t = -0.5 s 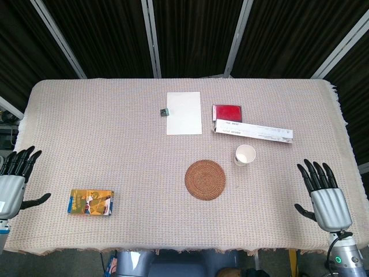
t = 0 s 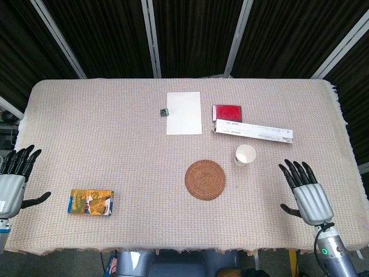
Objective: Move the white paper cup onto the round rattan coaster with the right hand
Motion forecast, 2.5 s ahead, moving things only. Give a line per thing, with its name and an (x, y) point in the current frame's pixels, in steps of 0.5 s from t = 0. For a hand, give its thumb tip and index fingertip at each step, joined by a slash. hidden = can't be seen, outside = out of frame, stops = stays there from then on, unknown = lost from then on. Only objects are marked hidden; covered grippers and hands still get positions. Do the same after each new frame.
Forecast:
white paper cup: (244, 155) (244, 155) (244, 155) (240, 157) (218, 163) (198, 174)
left robot hand: (50, 193)/(41, 150) (47, 186)/(37, 144) stops
right robot hand: (281, 205)/(280, 165) (246, 177)/(237, 140) (242, 167)/(236, 137) (239, 165)/(235, 146) (219, 171)/(211, 152) (201, 183)/(190, 164)

